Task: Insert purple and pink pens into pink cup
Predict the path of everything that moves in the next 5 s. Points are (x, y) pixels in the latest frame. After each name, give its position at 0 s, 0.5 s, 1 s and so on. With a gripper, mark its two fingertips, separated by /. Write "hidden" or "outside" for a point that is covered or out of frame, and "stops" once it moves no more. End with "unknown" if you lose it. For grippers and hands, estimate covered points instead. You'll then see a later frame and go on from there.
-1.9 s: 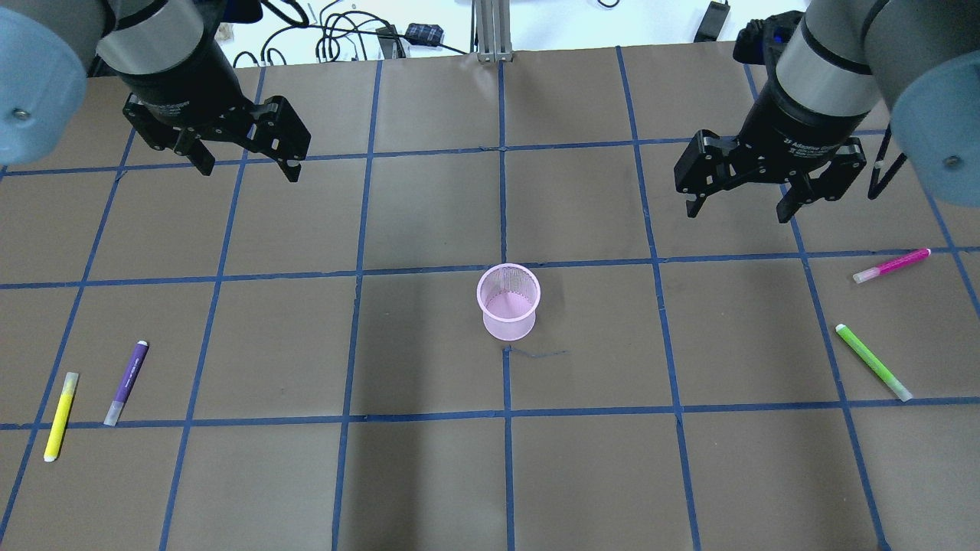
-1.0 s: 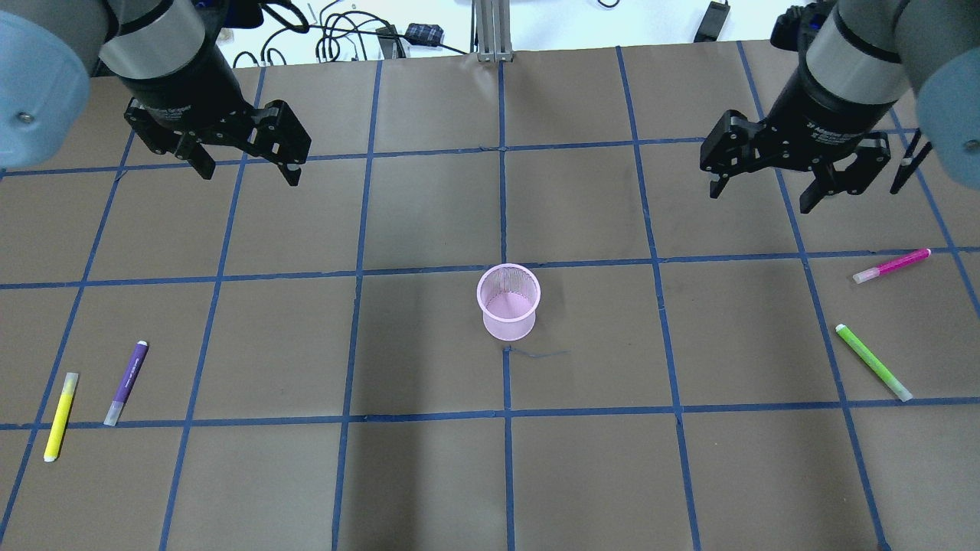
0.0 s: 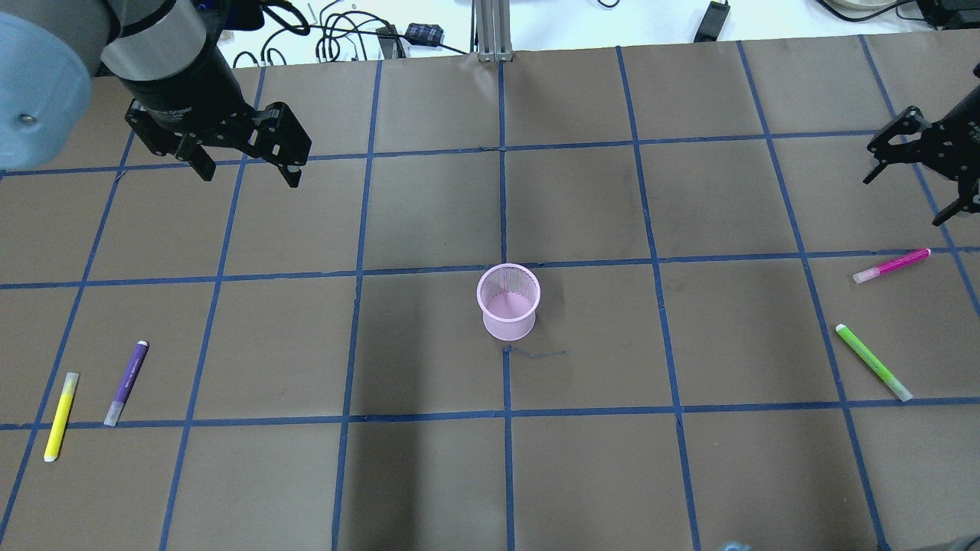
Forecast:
pink pen: (891, 266) (891, 266) (891, 266) (891, 266) (891, 266) (880, 246) (861, 210) (842, 174) (756, 190) (654, 219) (551, 248)
purple pen: (126, 383) (126, 383) (126, 383) (126, 383) (126, 383) (126, 383) (126, 383) (126, 383) (123, 375) (120, 366) (117, 357)
robot's left gripper: (216, 175)/(294, 181) (171, 203)/(244, 211) (95, 252)/(150, 262) (90, 300)/(143, 313) (95, 332)/(145, 341) (103, 342)/(152, 351) (112, 350)/(152, 356) (121, 353)/(154, 358) (130, 354)/(145, 357) (126, 345)/(135, 347) (124, 328)/(133, 330)
robot's right gripper: (870, 181)/(933, 220) (915, 205)/(974, 245) (924, 226)/(977, 264) (913, 236)/(957, 273) (908, 243)/(943, 275) (901, 248)/(921, 267) (911, 242)/(919, 249) (874, 164)/(883, 171) (730, 130)/(739, 138) (595, 162)/(604, 170) (541, 211)/(551, 218)

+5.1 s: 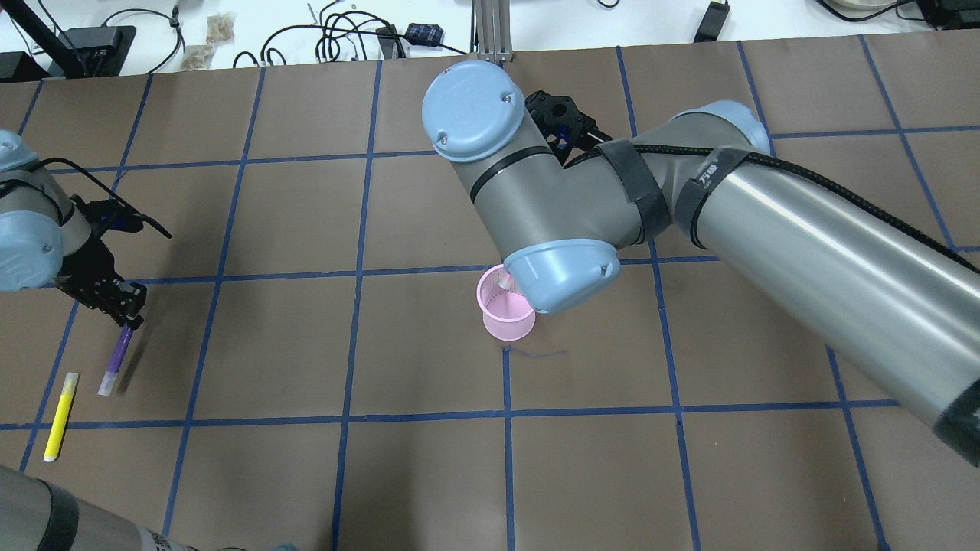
pink pen: (525, 256) hidden hidden hidden (514, 302) stops
purple pen: (116, 355) (129, 343) (142, 332) (160, 316) (197, 275) (292, 232) (404, 223) (467, 233) (496, 247) (498, 266) (499, 280)
robot's left gripper: (128, 324)/(137, 325) (137, 309)/(146, 311) (162, 299)/(170, 301) (169, 282)/(178, 284) (195, 242)/(203, 243) (294, 195)/(303, 197) (406, 178)/(418, 178) (457, 193)/(470, 192) (491, 209)/(504, 208) (487, 226)/(499, 226) (486, 238)/(498, 237)
robot's right gripper: (541, 217)/(550, 223) (543, 220)/(553, 226) (542, 223)/(552, 228) (526, 221)/(559, 236) (552, 185)/(610, 211) (683, 150)/(744, 184) (740, 171)/(822, 195) (741, 192)/(827, 203) (719, 195)/(803, 197) (692, 195)/(774, 198) (688, 195)/(769, 199)

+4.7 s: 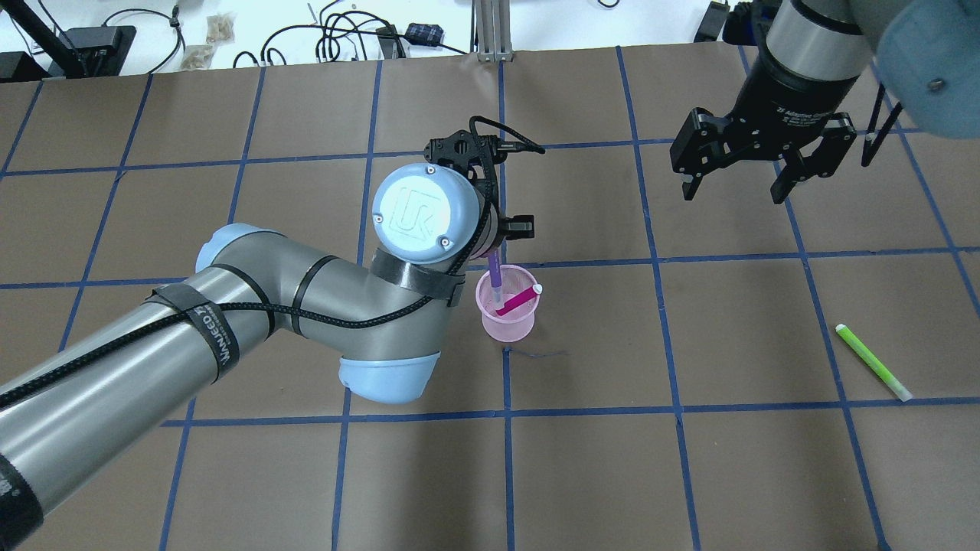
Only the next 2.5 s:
purple pen: (495, 271) (503, 287) stops
robot's left gripper: (486, 232)/(498, 231) (485, 240)/(498, 240) (468, 238)/(506, 236) (413, 182)/(466, 181) (272, 155)/(345, 164) (232, 181)/(308, 186)

